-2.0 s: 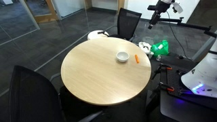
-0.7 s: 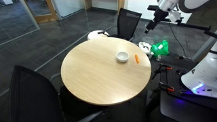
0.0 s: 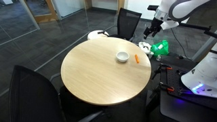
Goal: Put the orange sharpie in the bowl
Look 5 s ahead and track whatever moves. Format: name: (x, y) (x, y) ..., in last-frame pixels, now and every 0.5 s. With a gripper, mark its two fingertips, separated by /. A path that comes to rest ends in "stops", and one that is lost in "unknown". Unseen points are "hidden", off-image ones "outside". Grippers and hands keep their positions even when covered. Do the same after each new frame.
gripper: (152, 36)/(145, 39) (147, 41)/(140, 43) (145, 42)/(137, 44) (146, 44)/(138, 45) (147, 49)/(139, 50) (149, 53)/(140, 53) (147, 55)/(138, 55) (144, 56)/(135, 55) (143, 56)/(135, 56) (141, 57)/(136, 57) (139, 58)/(137, 57)

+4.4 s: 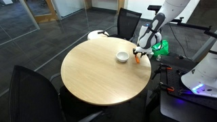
orange sharpie: (137, 59) (137, 57) (137, 55) (137, 53) (134, 51) (131, 50) (127, 51) (125, 53) (123, 55) (121, 55) (121, 55)
gripper: (141, 57)/(136, 57) (140, 57)/(136, 57) (138, 57)/(137, 57) (138, 52)/(136, 52) (135, 48)/(133, 48) (131, 48)/(129, 48) (127, 49)/(126, 49) (124, 51)/(123, 51) (124, 52)/(121, 52) (126, 48)/(119, 50) (127, 48)/(120, 50)

